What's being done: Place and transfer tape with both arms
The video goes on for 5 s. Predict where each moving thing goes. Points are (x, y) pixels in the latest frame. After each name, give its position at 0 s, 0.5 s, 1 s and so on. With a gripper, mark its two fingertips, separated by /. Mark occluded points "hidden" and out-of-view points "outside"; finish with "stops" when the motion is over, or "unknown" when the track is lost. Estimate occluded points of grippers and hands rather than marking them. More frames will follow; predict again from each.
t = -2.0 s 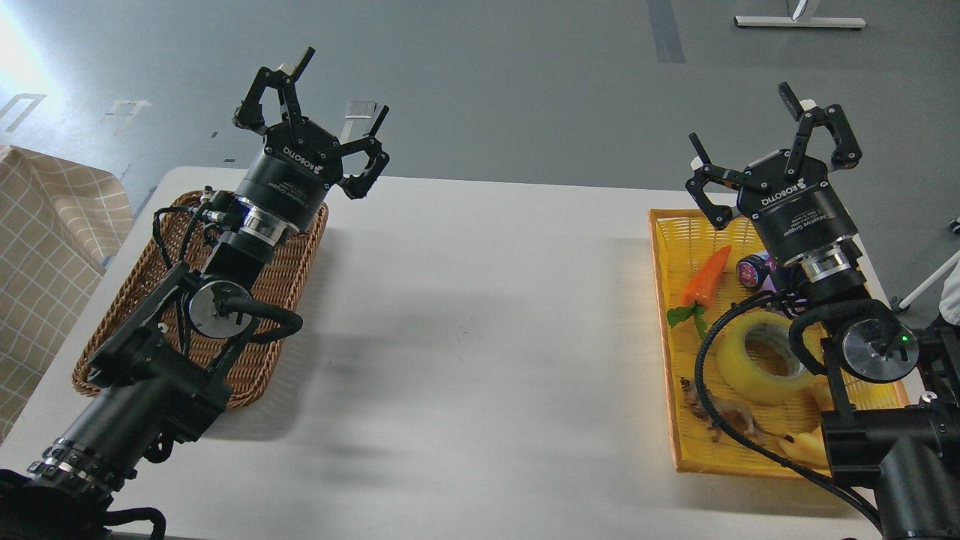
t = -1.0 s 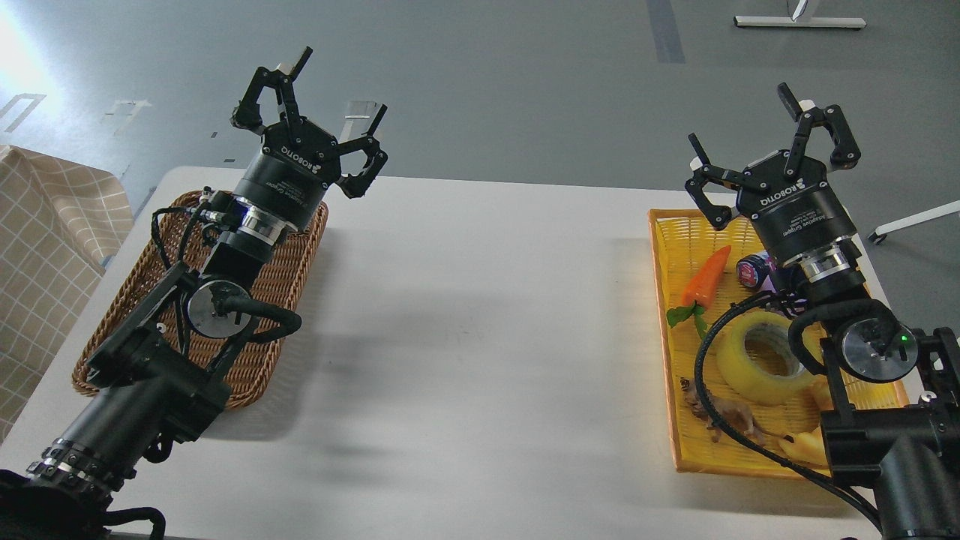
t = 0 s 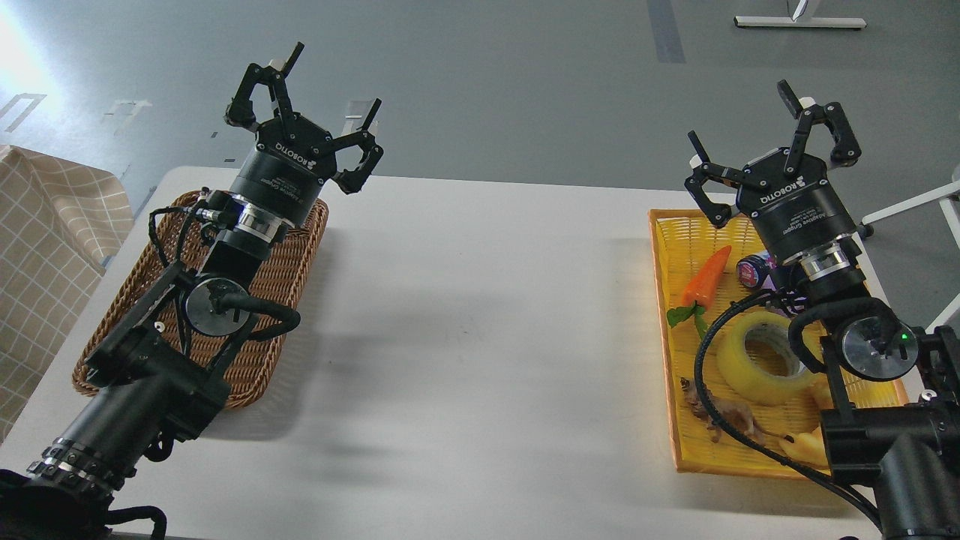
robot's right gripper: (783, 83)/(700, 128) (784, 83)/(700, 128) (782, 84)/(699, 129) (778, 86)/(695, 131) (790, 81)/(708, 131) (777, 105)/(715, 170) (733, 152)/(732, 216) (738, 213)/(781, 249) (781, 225)/(834, 255) (792, 245)/(848, 275) (795, 224)/(848, 253)

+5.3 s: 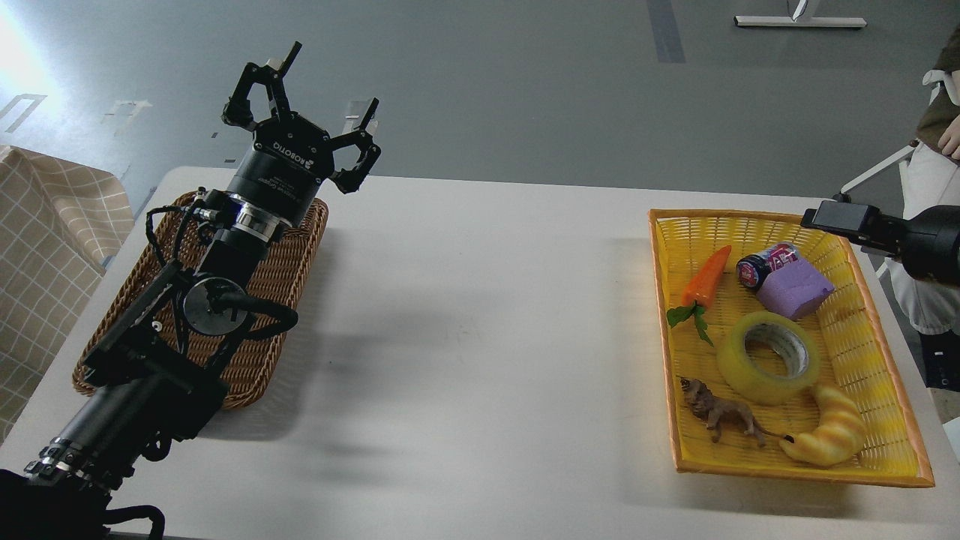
yellow tape roll: (768, 357) (768, 357) (768, 357) (768, 357) (768, 357) (759, 352) (758, 312) (696, 247) (586, 247) (531, 292) (503, 317)
robot's left gripper: (295, 47)/(367, 97) (296, 50)/(367, 100) (295, 51)/(366, 100) (288, 47)/(360, 96) (285, 50)/(357, 99) (286, 53)/(357, 102) (290, 56)/(361, 104) (293, 54)/(365, 102) (294, 54)/(366, 102) (282, 47)/(357, 94) (275, 40)/(351, 87)
robot's right gripper: (805, 218)/(861, 243) (788, 283)/(848, 297) (783, 322)/(843, 333) (762, 338)/(813, 342) (765, 351)/(805, 352) (783, 355)/(783, 355) (790, 310)/(790, 310) (731, 208)/(731, 208) (605, 245)/(605, 245) (550, 293)/(550, 293) (524, 307)/(524, 307)

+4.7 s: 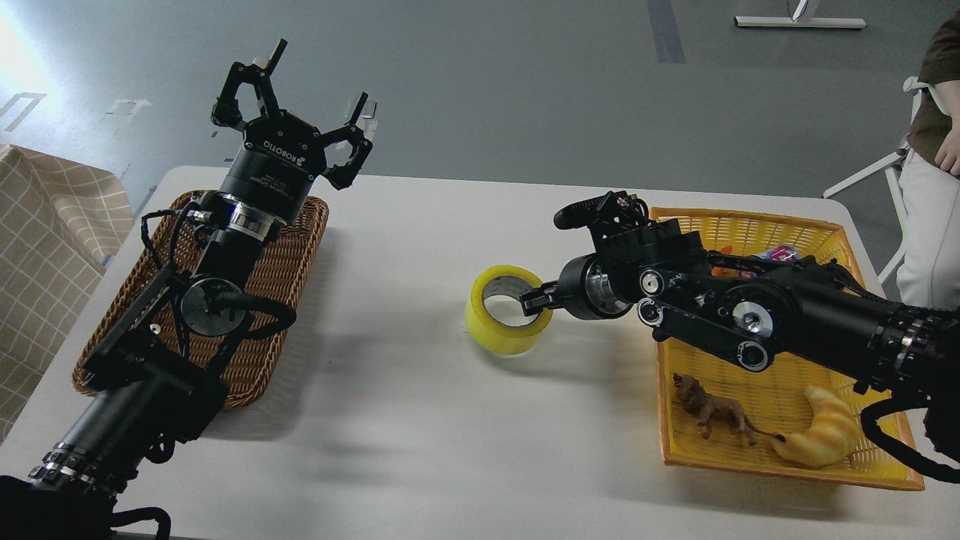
robot's left gripper: (281, 45)/(356, 92) (274, 40)/(351, 86) (275, 40)/(351, 86) (283, 40)/(358, 88) (327, 63)/(395, 112) (341, 77)/(406, 128) (318, 70)/(383, 122) (303, 55)/(367, 110) (313, 32)/(367, 97) (367, 78)/(362, 125) (430, 158)/(394, 166)
robot's right gripper: (530, 300)/(530, 300) (521, 312)/(526, 310) (498, 317)/(549, 298) (500, 235)/(556, 227) (559, 154)/(605, 176) outside/(695, 26) outside outside/(670, 14) outside/(672, 59) (765, 5)/(669, 68) (761, 10)/(667, 72)

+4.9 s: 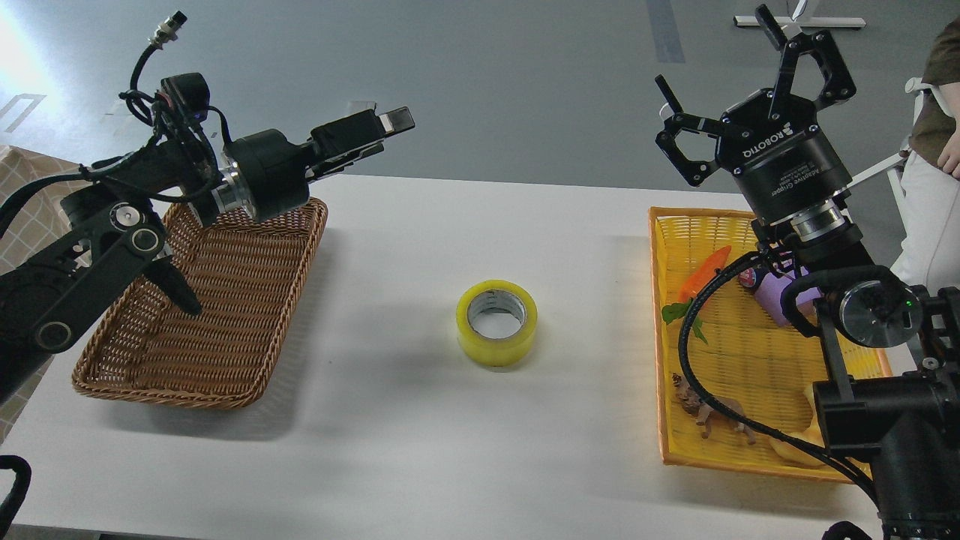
yellow tape roll: (498, 322) (498, 322) (498, 322) (498, 322) (498, 322) (498, 322) (498, 322) (501, 328) (495, 303) (447, 232) (329, 199)
robot's left gripper: (422, 144)/(388, 157) (453, 250)/(409, 220) (488, 270)/(442, 238) (500, 302)/(457, 274) (489, 302)/(451, 280) (486, 300)/(457, 284) (488, 305)/(463, 291) (479, 304)/(479, 304) (478, 274)/(478, 274) (413, 202)/(413, 202) (273, 161)/(273, 161)
robot's right gripper: (761, 9)/(667, 72) (756, 8)/(663, 72) (740, 12)/(649, 78) (738, 16)/(648, 81) stops

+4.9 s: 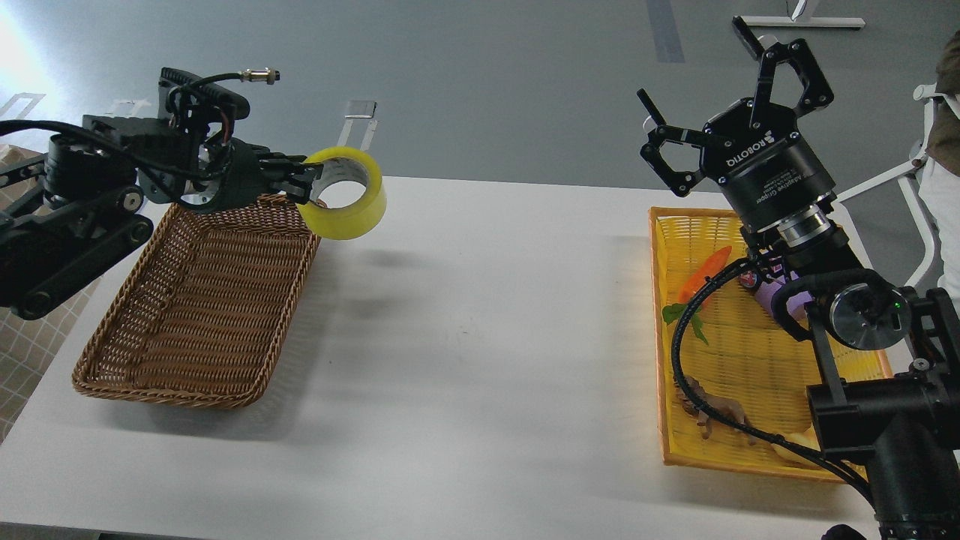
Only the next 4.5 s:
yellow tape roll: (342, 193) (265, 224) (225, 265) (218, 291) stops
robot's left gripper: (297, 164)/(297, 164) (209, 195)/(209, 195) (194, 246)/(194, 246) (183, 278)/(183, 278) (208, 282)/(163, 276) (222, 223)/(176, 222) outside/(307, 59) outside outside outside
robot's right gripper: (738, 21)/(649, 85) (736, 21)/(648, 85) (735, 25)/(648, 88) (735, 27)/(648, 90) (735, 28)/(648, 91) (734, 29)/(648, 92) outside/(645, 52) outside/(641, 17) outside/(636, 16) outside/(638, 38)

